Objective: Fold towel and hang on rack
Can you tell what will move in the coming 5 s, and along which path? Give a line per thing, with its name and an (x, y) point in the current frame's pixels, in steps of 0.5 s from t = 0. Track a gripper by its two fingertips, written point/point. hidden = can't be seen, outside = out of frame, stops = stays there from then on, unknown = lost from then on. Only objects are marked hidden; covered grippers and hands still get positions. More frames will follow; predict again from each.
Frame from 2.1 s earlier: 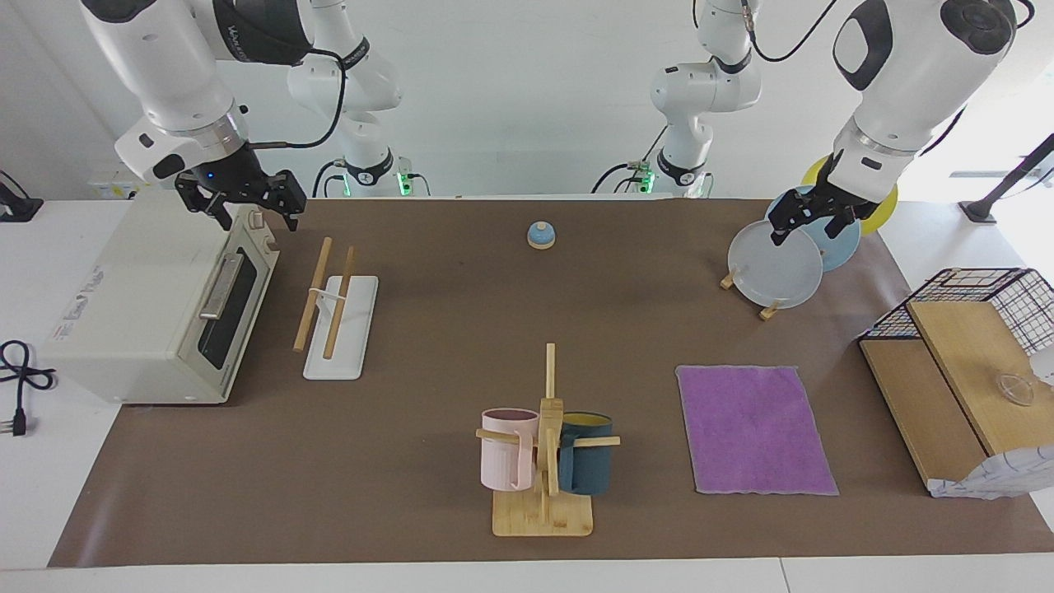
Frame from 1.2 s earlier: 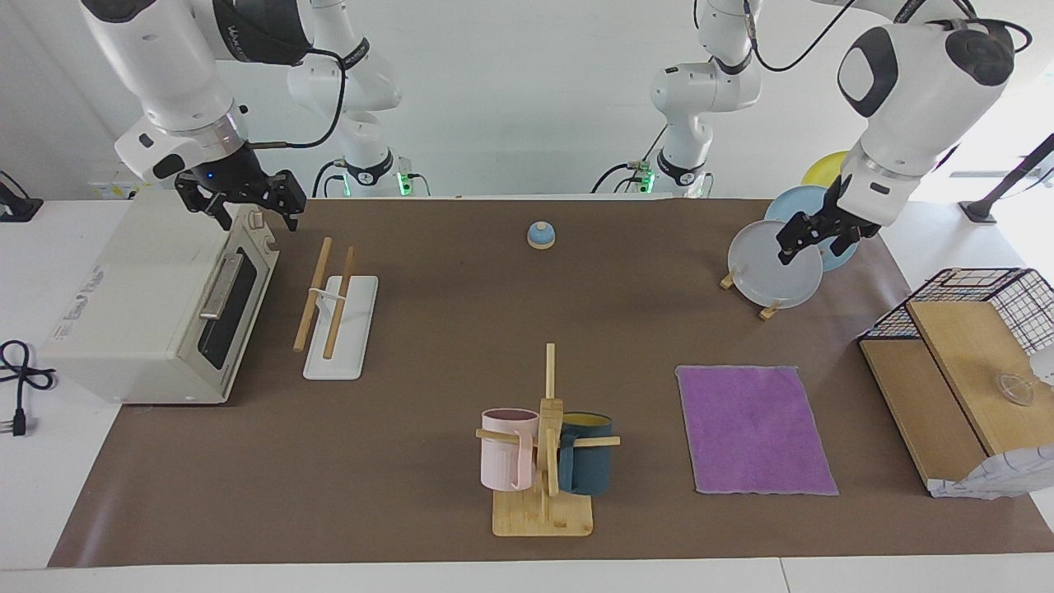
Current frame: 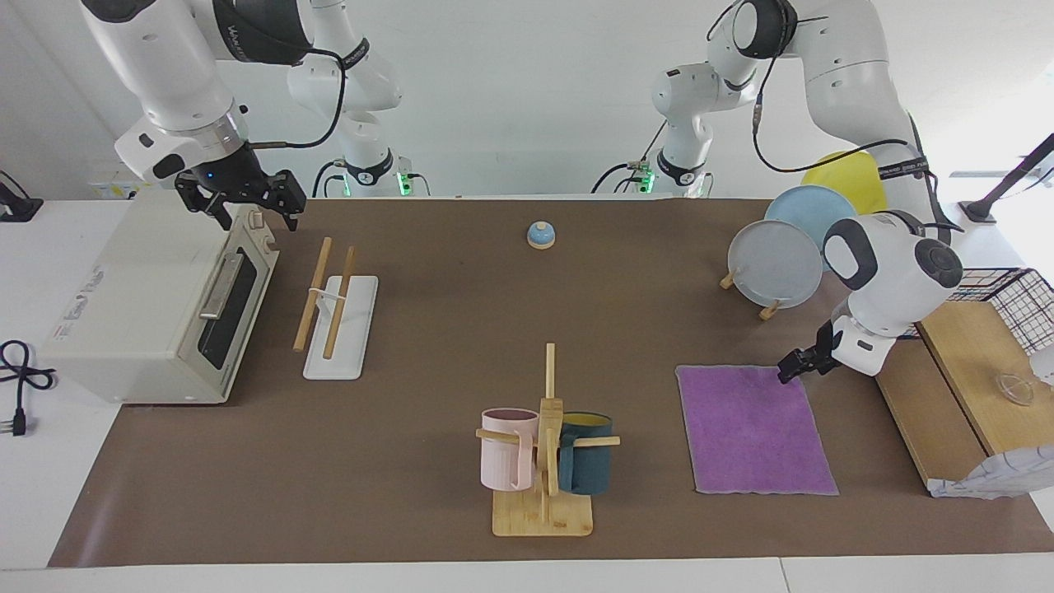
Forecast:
purple and grey towel: (756, 428) (756, 428) (756, 428) (756, 428) (743, 424) (717, 419) stops
robot's left gripper: (787, 380)/(822, 371) (791, 384)/(806, 380) (797, 382)/(798, 382) (806, 384)/(807, 383) (763, 364)/(764, 364) (685, 362)/(686, 362) (683, 361)/(686, 361) (714, 359)/(751, 360) (717, 377)/(755, 378) (712, 382)/(746, 383) (712, 386)/(739, 387)

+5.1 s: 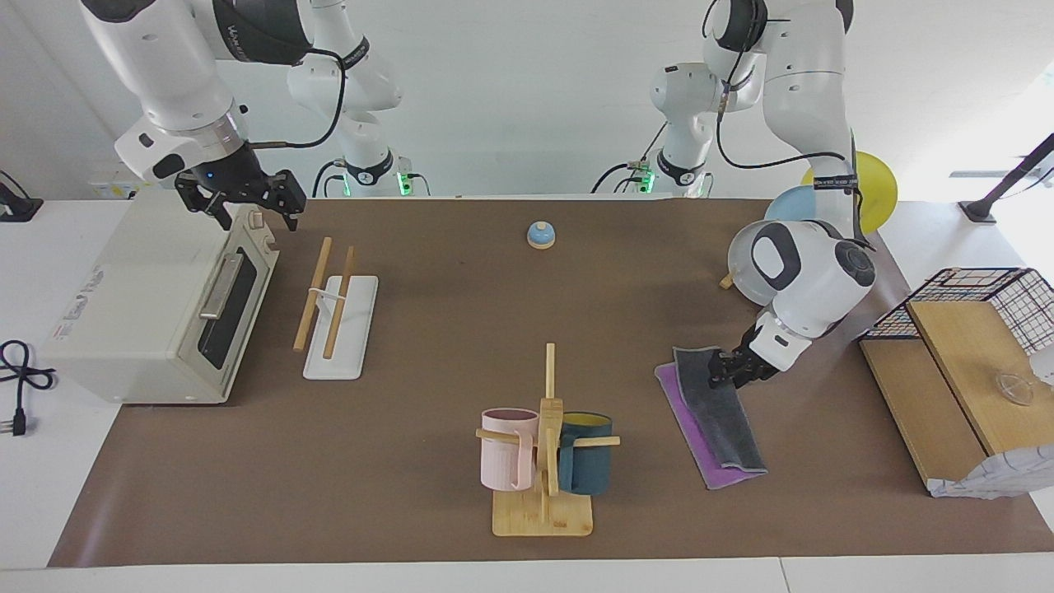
purple and grey towel: (711, 418) (711, 418) (718, 417) (701, 367) (655, 327) (614, 292) (587, 285) (579, 283) (580, 283) (581, 283) (562, 288)
robot's left gripper: (714, 387)/(737, 387) (723, 388)/(724, 388) (727, 382)/(728, 382) (717, 351)/(717, 351) (671, 310)/(671, 309) (638, 275)/(638, 274) (606, 264)/(605, 263) (597, 261)/(597, 260) (600, 262)/(599, 261) (600, 261)/(599, 260) (608, 267)/(591, 243)
robot's right gripper: (230, 226)/(291, 227) (230, 226)/(291, 227) (240, 228)/(302, 227) (293, 228)/(344, 229) (392, 223)/(412, 240) (526, 231)/(533, 254) (559, 241)/(561, 265) (577, 241)/(581, 263) (579, 258)/(582, 271) (582, 264)/(582, 265) (578, 261)/(578, 261)

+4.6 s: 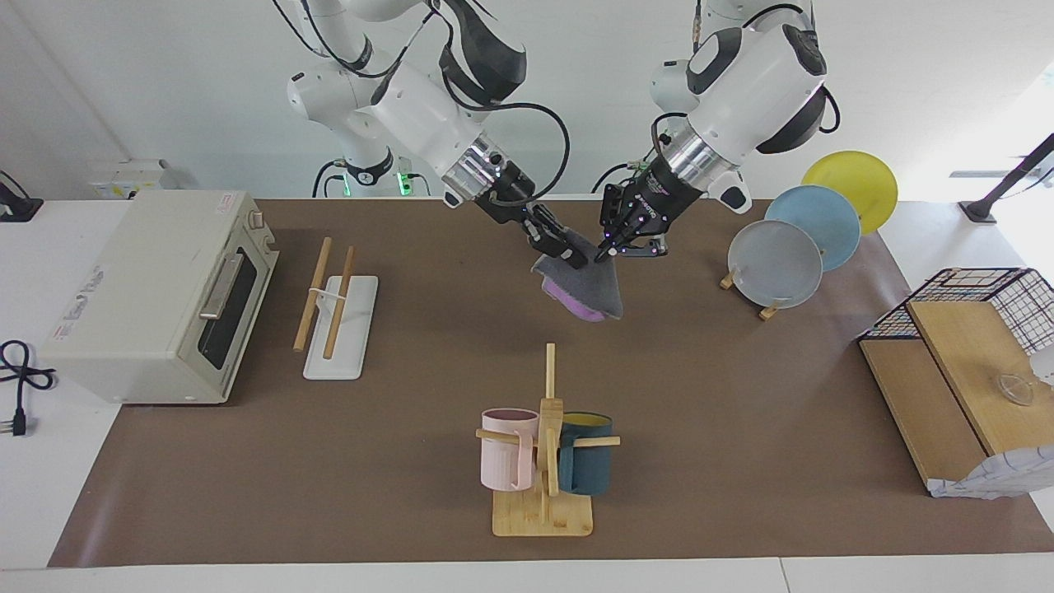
purple and grey towel: (581, 283) (554, 290) (446, 297) (375, 300) (348, 300) (327, 298) (319, 298) (322, 300) stops
robot's left gripper: (599, 260)/(598, 259) (616, 272)/(594, 237) (707, 293)/(696, 253) (792, 293)/(808, 267) (777, 260)/(823, 250) (750, 242)/(801, 236) (764, 237)/(816, 233) (765, 233)/(818, 230) stops
robot's right gripper: (582, 264)/(582, 264) (560, 264)/(560, 264) (452, 266)/(453, 266) (361, 273)/(362, 272) (335, 272)/(336, 272) (287, 274)/(289, 274) (284, 274)/(285, 274) (278, 274)/(285, 274) (266, 274)/(294, 271) (242, 258)/(298, 253) (223, 234)/(284, 230)

